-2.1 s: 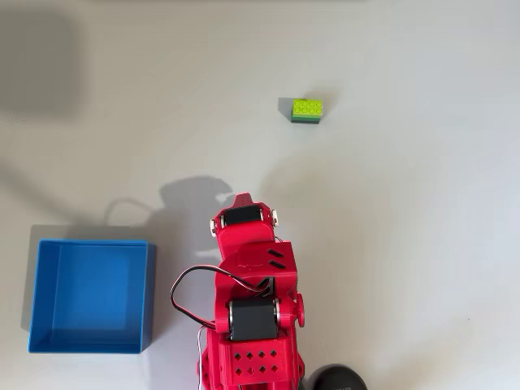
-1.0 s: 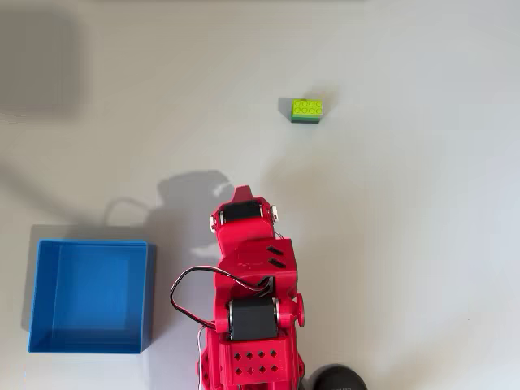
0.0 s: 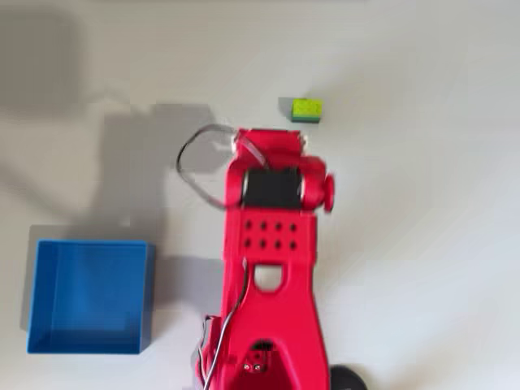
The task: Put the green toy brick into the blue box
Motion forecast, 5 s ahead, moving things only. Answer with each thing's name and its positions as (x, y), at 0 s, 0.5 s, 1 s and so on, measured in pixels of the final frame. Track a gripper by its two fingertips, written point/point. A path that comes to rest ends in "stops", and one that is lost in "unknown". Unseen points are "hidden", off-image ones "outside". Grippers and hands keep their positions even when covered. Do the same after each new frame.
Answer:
green toy brick: (306, 110) hidden hidden hidden hidden hidden hidden hidden hidden hidden (56, 241)
red robot gripper: (269, 146)/(268, 161) (292, 115)/(287, 150) (307, 98)/(299, 137) (310, 94)/(303, 129) (309, 96)/(304, 127) (308, 100)/(305, 119) (299, 98)/(297, 115) (253, 91)/(253, 109) (206, 84)/(209, 102) (93, 150)/(106, 167) (41, 234)/(62, 248)

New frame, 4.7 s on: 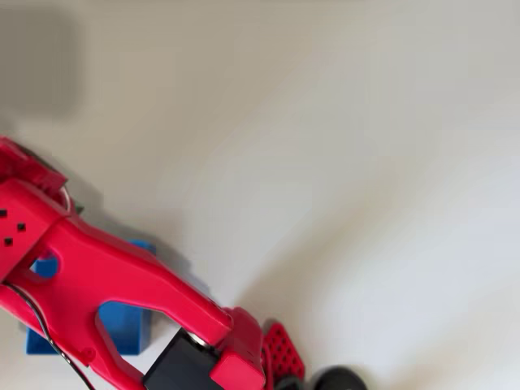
green toy brick: (63, 215) (50, 258) (65, 265) (80, 272) (94, 275) hidden hidden (110, 296) stops
red robot gripper: (51, 207)/(71, 223) (35, 253)/(57, 265) (50, 259)/(71, 271) (59, 264)/(84, 276) (49, 264)/(84, 281) (45, 272)/(72, 283) (60, 234)/(79, 244) (106, 127)/(115, 141) (192, 129)/(197, 144) (231, 175)/(233, 185) (244, 198)/(244, 205)

